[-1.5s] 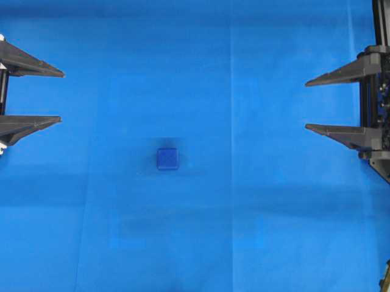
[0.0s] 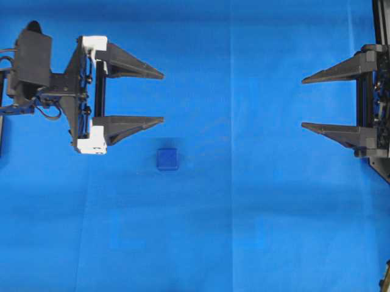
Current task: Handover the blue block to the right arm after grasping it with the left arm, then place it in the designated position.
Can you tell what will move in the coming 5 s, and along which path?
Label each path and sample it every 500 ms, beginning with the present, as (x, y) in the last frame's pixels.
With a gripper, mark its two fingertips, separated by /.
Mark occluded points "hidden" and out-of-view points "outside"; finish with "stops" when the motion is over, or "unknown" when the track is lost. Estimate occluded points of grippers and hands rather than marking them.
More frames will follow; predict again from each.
robot's left gripper: (162, 71)/(161, 125) (171, 77)/(170, 130) (169, 95)/(168, 146) (166, 107)/(166, 158) (166, 109)/(166, 159) (166, 109)/(166, 159) (167, 110)/(167, 159) (169, 129)/(171, 171) (172, 141)/(174, 180) (171, 146)/(174, 184) (171, 154)/(173, 174)
robot's right gripper: (310, 130)/(307, 75) (310, 129)/(307, 74) (308, 130)/(305, 75) (305, 131)/(302, 77) (303, 131)/(300, 78) (303, 131)/(300, 78) (303, 131)/(300, 78) (300, 133)/(297, 80) (296, 134)/(293, 82) stops

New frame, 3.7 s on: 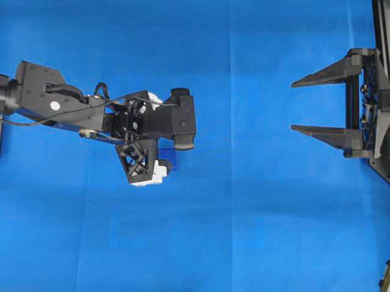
blue block: (168, 159) (168, 159) (168, 159) (168, 159) (165, 159) (162, 158) (158, 152) (150, 145) (149, 145) (155, 144) (160, 143)
robot's left gripper: (173, 135)/(176, 176) (172, 143)/(175, 182) (171, 147)/(174, 184) (171, 156)/(173, 176) (165, 162)/(166, 182) (167, 156)/(167, 179) (165, 146)/(165, 171) (158, 139)/(157, 166) stops

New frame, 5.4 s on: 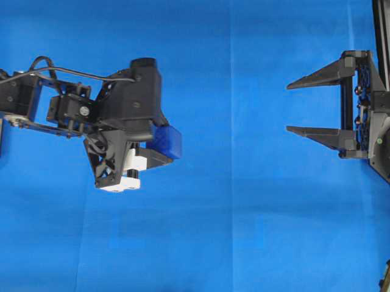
blue block: (164, 142) (170, 137) (175, 133) (174, 131) (174, 128) stops
robot's left gripper: (173, 138)/(172, 165) (187, 126)/(183, 156) (188, 123)/(183, 154) (187, 121)/(182, 153) (187, 117)/(183, 149) stops
robot's right gripper: (293, 134)/(291, 82) (294, 133)/(291, 82) (294, 133)/(292, 81) (296, 139)/(293, 82) (299, 141)/(304, 95) (301, 149)/(310, 120) (301, 149)/(311, 121) (301, 149)/(312, 122) (301, 150)/(312, 122) (297, 149)/(306, 121) (252, 149)/(251, 120)

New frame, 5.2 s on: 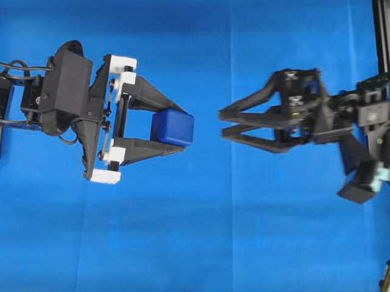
blue block: (172, 128) (172, 128) (172, 127) (172, 125) (172, 124) (172, 124) (197, 123) (220, 123) (235, 124) (245, 121) (246, 115)
robot's left gripper: (185, 117)/(181, 148) (185, 117)/(181, 148) (185, 116)/(181, 147) (186, 114)/(182, 145) (185, 114)/(182, 145) (186, 102)/(179, 160) (182, 101)/(175, 159) (170, 95)/(164, 152) (169, 92)/(162, 150) stops
robot's right gripper: (229, 148)/(224, 120) (173, 149)/(159, 120) (167, 148)/(152, 120) (166, 136)/(155, 120) (166, 136)/(155, 120) (166, 134)/(155, 118) (180, 135)/(171, 119) (231, 132)/(226, 110) (233, 137)/(228, 109) (234, 143)/(229, 107) (236, 138)/(232, 103)

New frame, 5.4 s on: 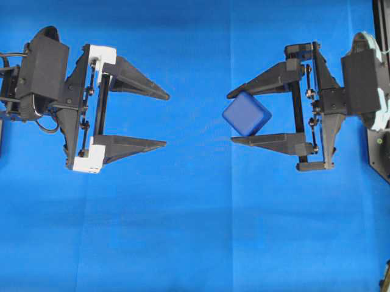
blue block: (247, 114) (247, 114) (248, 114) (257, 122) (252, 128) (220, 144) (184, 148) (170, 157) (170, 160) (167, 163) (164, 164)
robot's right gripper: (236, 137)/(233, 103) (236, 137)/(233, 102) (237, 136)/(234, 103) (247, 143)/(248, 113) (244, 146)/(246, 116) (209, 163)/(210, 137) (175, 167)/(177, 144) (164, 174)/(167, 152) (164, 178)/(167, 157) (163, 185)/(168, 150) (163, 183)/(167, 150)

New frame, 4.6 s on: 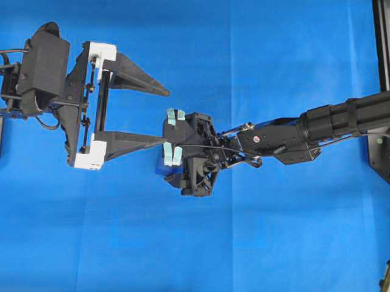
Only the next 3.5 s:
robot's right gripper: (164, 185)/(168, 151) (163, 182)/(167, 148) (176, 164)/(182, 126) (210, 142)/(218, 101) (249, 130)/(254, 85) (259, 133)/(259, 83) (268, 143)/(262, 92) (268, 143)/(262, 92)

